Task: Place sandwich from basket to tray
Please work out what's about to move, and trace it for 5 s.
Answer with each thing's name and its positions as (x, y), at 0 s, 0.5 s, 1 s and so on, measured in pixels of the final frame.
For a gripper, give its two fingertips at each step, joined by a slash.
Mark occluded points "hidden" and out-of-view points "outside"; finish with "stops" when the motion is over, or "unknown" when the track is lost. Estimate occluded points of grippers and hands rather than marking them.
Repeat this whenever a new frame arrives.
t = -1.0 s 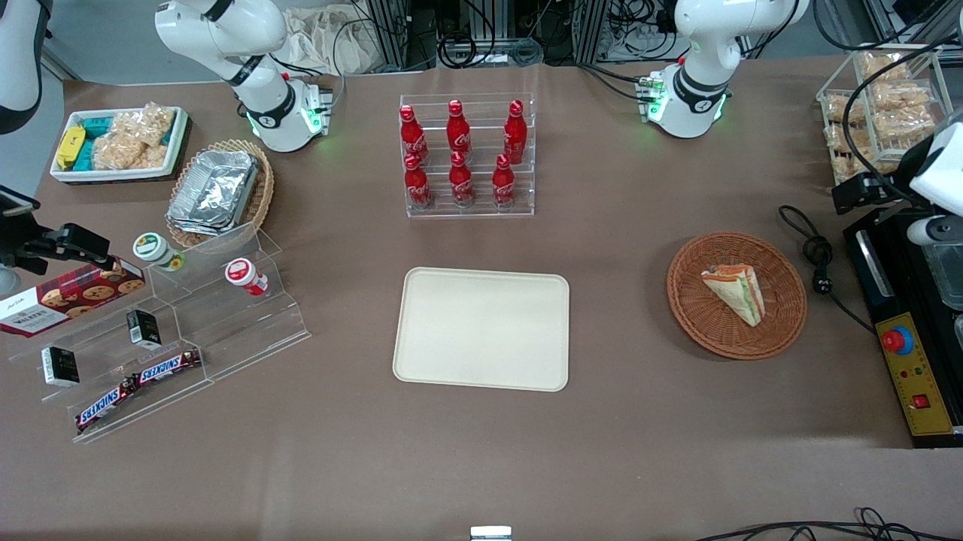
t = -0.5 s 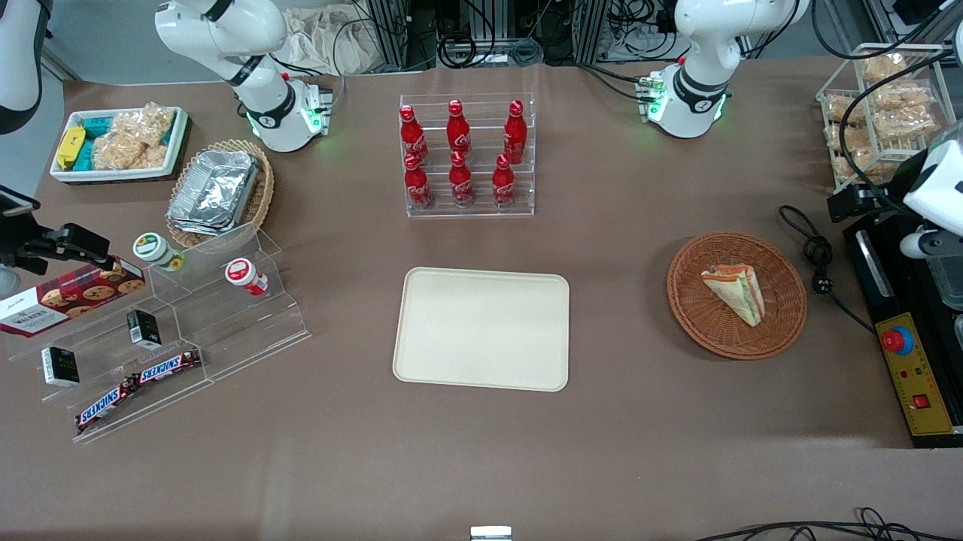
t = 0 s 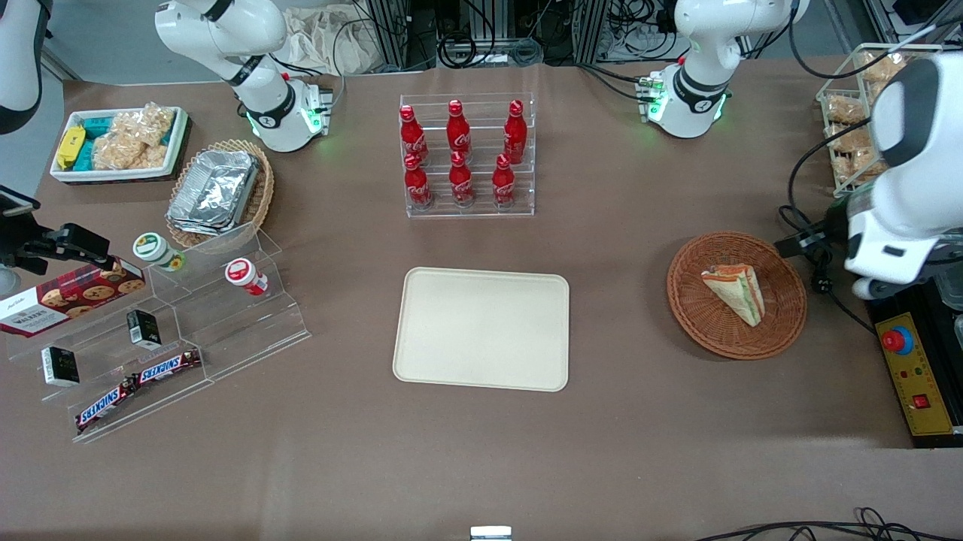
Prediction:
triangular sandwich: (737, 292) (737, 292) (737, 292) (737, 292) (737, 292) (739, 290) (742, 282) (713, 287) hidden hidden hidden
gripper: (787, 255)/(835, 230) (750, 275)/(787, 247) (738, 284)/(770, 257) (738, 293)/(767, 266) (724, 299)/(750, 274) (729, 295)/(742, 282) (743, 277)/(753, 270) (683, 287)/(693, 284) (565, 317)/(575, 315) (537, 327)/(545, 326) (525, 331)/(552, 325)

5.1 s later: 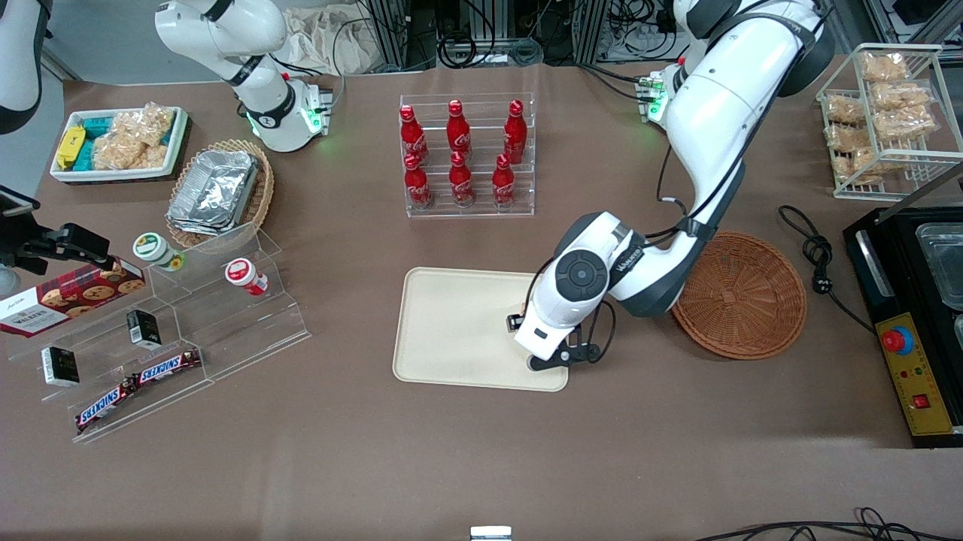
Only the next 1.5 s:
gripper: (523, 335)/(557, 327) (577, 340)/(622, 324) (658, 284)/(709, 270) (764, 254)/(817, 238)

